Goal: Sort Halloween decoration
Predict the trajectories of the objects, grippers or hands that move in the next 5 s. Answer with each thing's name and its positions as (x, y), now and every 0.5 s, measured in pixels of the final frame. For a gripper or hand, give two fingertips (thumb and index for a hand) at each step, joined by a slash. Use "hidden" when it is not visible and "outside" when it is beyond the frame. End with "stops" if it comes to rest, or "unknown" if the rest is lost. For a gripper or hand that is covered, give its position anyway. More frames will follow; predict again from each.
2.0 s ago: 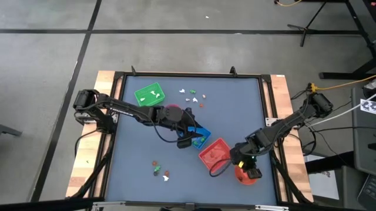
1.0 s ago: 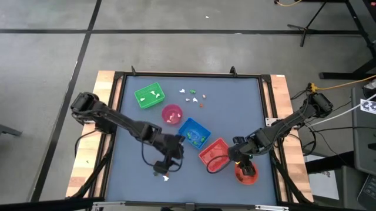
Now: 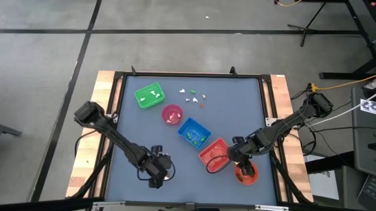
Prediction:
robot's left gripper: (164, 164)/(164, 171) (160, 163)/(160, 170) (159, 164)/(159, 172) (159, 166)/(159, 171) (158, 167)/(158, 170) (159, 167)/(159, 169) (171, 155)/(171, 157) (189, 144)/(189, 146) (193, 134)/(193, 136) (195, 128)/(195, 133) (196, 127)/(196, 133)
robot's right gripper: (237, 167)/(235, 158) (237, 166)/(234, 158) (236, 167)/(234, 158) (236, 167)/(234, 159) (236, 167)/(234, 159) (236, 167)/(234, 159) (237, 168)/(234, 159) (233, 162)/(231, 154) (227, 152)/(225, 144) (214, 134)/(213, 126) (204, 116)/(204, 108)

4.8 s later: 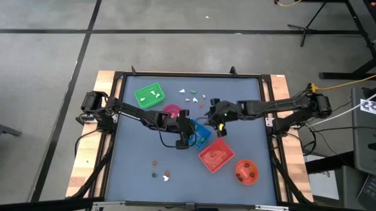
small orange pumpkin: (201, 105) hidden hidden hidden hidden hidden hidden hidden (202, 107) (203, 127) (210, 141)
robot's left gripper: (196, 127)/(195, 133) (192, 122)/(192, 128) (184, 118)/(184, 124) stops
robot's right gripper: (206, 124)/(205, 115) (201, 110)/(201, 102) (201, 109)/(201, 102) (200, 110)/(200, 103) (201, 109)/(202, 102) (201, 109)/(201, 104) (201, 108)/(201, 105) (201, 108)/(201, 105) (202, 109)/(202, 106) (203, 129)/(202, 125) (215, 151)/(213, 148)

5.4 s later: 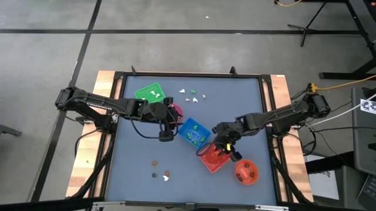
human hand on the left: outside outside outside outside outside outside (1, 117)/(2, 120) (3, 114)/(4, 119) (4, 111)/(7, 117) (2, 106)/(12, 113) (3, 107)/(13, 115)
robot's left gripper: (183, 117)/(183, 123) (184, 117)/(184, 123) (185, 117)/(184, 123) (177, 132)/(177, 138) (170, 155)/(169, 161) (162, 171)/(160, 177) (155, 174)/(155, 180) (155, 173)/(155, 179) (155, 173)/(154, 179) (155, 174)/(154, 178) (160, 170)/(160, 173)

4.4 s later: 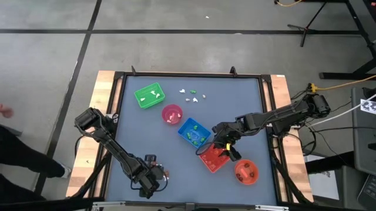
robot's left gripper: (155, 174)/(154, 178) (158, 172)/(157, 175) (172, 153)/(171, 156) (192, 140)/(192, 143) (199, 134)/(198, 137) (203, 136)/(203, 138) (205, 137)/(204, 140) (206, 139)/(205, 142) (206, 139)/(205, 142) (206, 137)/(206, 141) (207, 135)/(206, 140)
robot's right gripper: (218, 156)/(214, 149) (218, 157)/(213, 149) (207, 147)/(204, 139) (207, 147)/(202, 139) (204, 144)/(200, 137) (204, 139)/(200, 133) (204, 141)/(199, 135) (202, 141)/(198, 137) stops

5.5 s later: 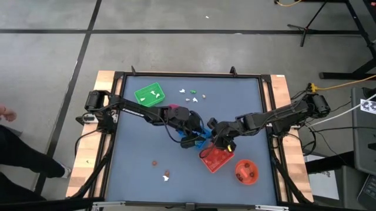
small black figurine: (208, 139) hidden hidden hidden hidden hidden hidden hidden (248, 179) stops
robot's left gripper: (206, 135)/(205, 140) (205, 135)/(204, 140) (205, 135)/(204, 140) (205, 135)/(204, 140) (205, 135)/(204, 140) (205, 135)/(204, 140) (205, 135)/(204, 140) (199, 133)/(197, 139) (180, 135)/(178, 141) (173, 142)/(171, 148) (172, 141)/(171, 147)
robot's right gripper: (210, 141)/(208, 138) (219, 154)/(217, 151) (239, 171)/(237, 168) (245, 178)/(244, 174) (245, 174)/(244, 170) (247, 173)/(246, 167) (244, 170)/(243, 161) (243, 169)/(242, 161) (225, 144)/(225, 135) (202, 107)/(205, 99) (194, 96)/(197, 90)

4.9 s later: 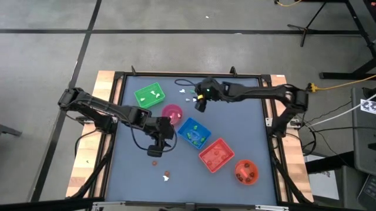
small white ghost: (195, 100) (195, 100) hidden hidden hidden hidden hidden (182, 91) (174, 89) (160, 84) (153, 83)
robot's left gripper: (172, 140)/(170, 147) (172, 143)/(171, 148) (173, 143)/(172, 148) (173, 143)/(172, 148) (173, 143)/(172, 148) (173, 143)/(172, 148) (173, 143)/(172, 148) (166, 139)/(165, 145) (159, 134)/(157, 140) stops
robot's right gripper: (194, 97)/(197, 90) (195, 98)/(198, 92) (192, 98)/(195, 92) (193, 99)/(196, 94) (194, 100)/(196, 96) (194, 99)/(196, 97) (194, 99)/(195, 97) (188, 95)/(189, 93) (174, 90)/(175, 88) (162, 83)/(163, 81) (151, 83)/(152, 81)

